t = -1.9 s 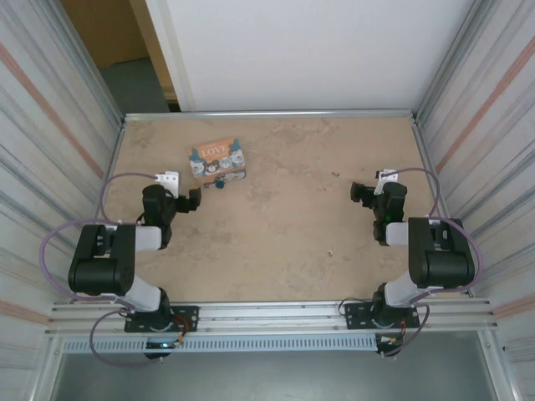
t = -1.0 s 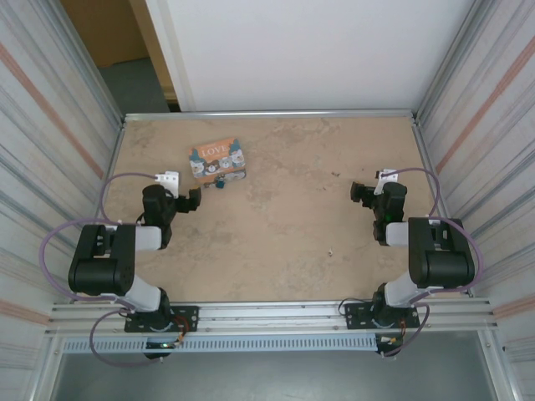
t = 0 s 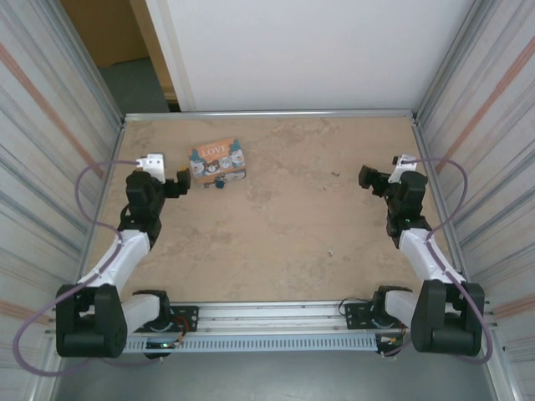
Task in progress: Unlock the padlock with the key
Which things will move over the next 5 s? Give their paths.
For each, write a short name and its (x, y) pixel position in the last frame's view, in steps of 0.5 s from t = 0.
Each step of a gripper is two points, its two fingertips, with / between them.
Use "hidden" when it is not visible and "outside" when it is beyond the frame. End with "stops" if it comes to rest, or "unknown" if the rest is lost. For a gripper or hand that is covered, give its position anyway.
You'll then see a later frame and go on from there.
orange LOVE tin box: (218, 162) (218, 162) (218, 162) (218, 162) (229, 161) (242, 166) (262, 184) (276, 199) stops
small blue padlock: (220, 184) (220, 184) (220, 184) (220, 184) (229, 182) (239, 186) (263, 206) (271, 220) stops
robot's left gripper: (152, 168)/(183, 169) (166, 163)/(191, 157) (178, 167)/(196, 156) (190, 169)/(205, 157) (203, 165)/(220, 154) (217, 167)/(235, 159) (238, 185)/(258, 180) (252, 194)/(273, 191) (251, 200)/(273, 196) (230, 184)/(253, 181) (209, 215)/(231, 211)
robot's right gripper: (368, 167)/(396, 172) (330, 165)/(353, 171) (281, 161)/(303, 167) (254, 157)/(274, 164) (244, 153)/(261, 159) (251, 163)/(266, 168) (271, 184)/(287, 189) (281, 206)/(299, 210) (284, 207)/(306, 211) (309, 212)/(333, 215) (327, 243)/(349, 246)

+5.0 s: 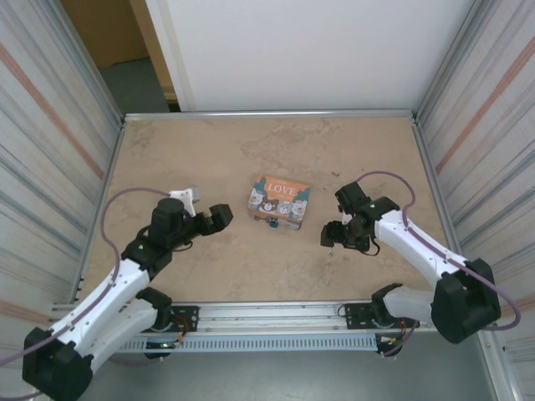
small metal key: (330, 252) (330, 252) (330, 252) (330, 252) (330, 252) (327, 247) (320, 235) (318, 225) (317, 215) stops
robot's left gripper: (209, 215)/(231, 210) (199, 230)/(219, 221) (199, 232)/(219, 222) (199, 232)/(219, 223) (199, 233)/(220, 223) (199, 231)/(220, 221) (209, 225)/(225, 216) (256, 220)/(273, 221) (294, 214)/(308, 216) (308, 214)/(316, 214) (312, 214)/(314, 214)
robot's right gripper: (327, 243)/(349, 246) (329, 250)/(342, 251) (327, 251)/(337, 252) (328, 252)/(334, 252) (331, 252)/(332, 252) (331, 251)/(331, 251) (324, 232)/(324, 232) (320, 211)/(320, 211) stops

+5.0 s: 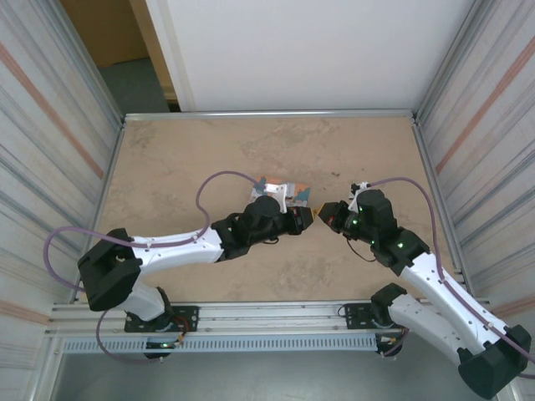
small metal key: (316, 213) (308, 208) (272, 215) (251, 223) (251, 227) (251, 227) (251, 227) (252, 222) (255, 216) stops
robot's left gripper: (312, 214)/(314, 214) (306, 210)/(306, 210) (251, 201)/(251, 201) (247, 223)/(247, 223) (248, 229)/(248, 229) (248, 230)/(248, 230) (247, 229)/(248, 232) (232, 210)/(241, 222) (240, 213)/(247, 218) (251, 203)/(257, 207) (255, 199)/(255, 199)
robot's right gripper: (319, 210)/(319, 210) (317, 207)/(322, 211) (311, 204)/(322, 203) (286, 220)/(292, 213) (263, 235)/(267, 228) (252, 236)/(255, 231) (253, 232)/(253, 232) (259, 225)/(259, 225) (260, 209)/(260, 209) stops

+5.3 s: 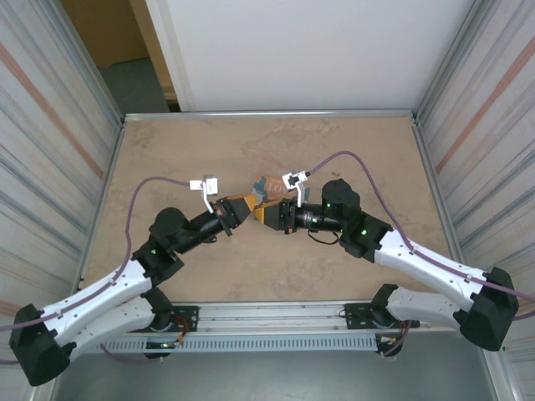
small metal key: (252, 215) (252, 217) (252, 220) (253, 220) (254, 220) (270, 217) (284, 211) (284, 209) (280, 208) stops
robot's left gripper: (256, 198)/(256, 198) (255, 204)/(255, 204) (258, 208)/(258, 208) (258, 208)/(258, 208) (258, 208)/(258, 208) (242, 204)/(251, 211) (223, 224)/(240, 228) (230, 229)/(249, 232) (233, 230)/(251, 232) (239, 235)/(257, 237) (249, 229)/(266, 230)
robot's right gripper: (256, 212)/(258, 210) (264, 216)/(267, 212) (254, 222)/(255, 220) (255, 220)/(257, 218) (258, 218)/(258, 218) (272, 213)/(272, 213) (289, 207)/(289, 207) (285, 207)/(285, 207) (281, 207)/(281, 207) stops

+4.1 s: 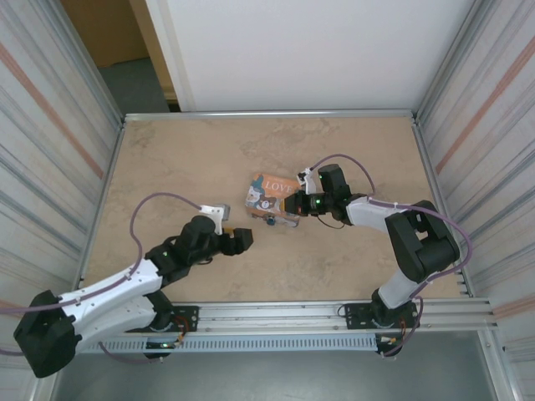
orange LOVE tin box: (276, 200) (276, 200) (276, 200) (276, 200) (277, 199) (279, 197) (280, 196) (282, 198) (284, 201) (285, 203) (286, 205)
small blue padlock: (270, 221) (270, 221) (270, 221) (270, 221) hidden hidden hidden hidden (278, 212) stops
small metal key: (279, 207) (279, 207) (279, 207) (278, 206) (278, 206) (278, 206) (278, 206) (280, 206) (290, 219) (297, 240) (294, 242)
robot's left gripper: (234, 231)/(252, 233) (242, 233)/(259, 235) (252, 228)/(268, 229) (259, 225)/(272, 226) (266, 220)/(277, 220) (270, 218)/(279, 218) (274, 218)/(281, 218) (276, 219)/(280, 219) (276, 222)/(280, 222) (278, 224)/(282, 223) (279, 225)/(283, 224)
robot's right gripper: (281, 206)/(281, 206) (281, 206)/(281, 206) (280, 207)/(280, 207) (280, 207)/(280, 207) (279, 207)/(279, 207) (280, 206)/(280, 206) (280, 206)/(280, 206) (280, 208)/(280, 208) (295, 212)/(295, 212) (298, 244)/(298, 244) (296, 245)/(296, 245)

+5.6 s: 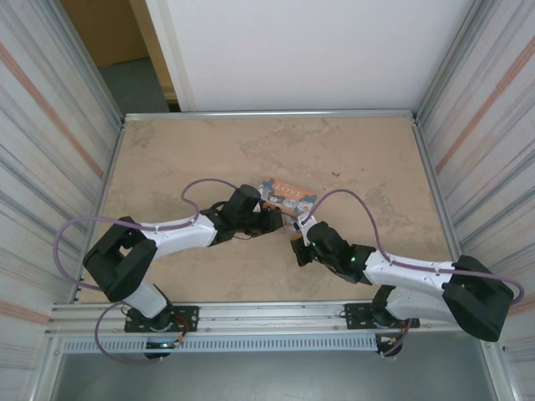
small metal key: (291, 236) (289, 233) (289, 229) (289, 228) (290, 227) (290, 226) (290, 226) (289, 225) (289, 223) (288, 217) (287, 212)
robot's right gripper: (293, 240)/(293, 240) (291, 237)/(291, 237) (292, 233)/(292, 233) (292, 232)/(292, 232) (291, 231)/(291, 231) (292, 231)/(292, 231) (292, 231)/(292, 231) (291, 230)/(291, 230) (292, 228)/(292, 228) (289, 222)/(289, 222) (288, 217)/(288, 217)

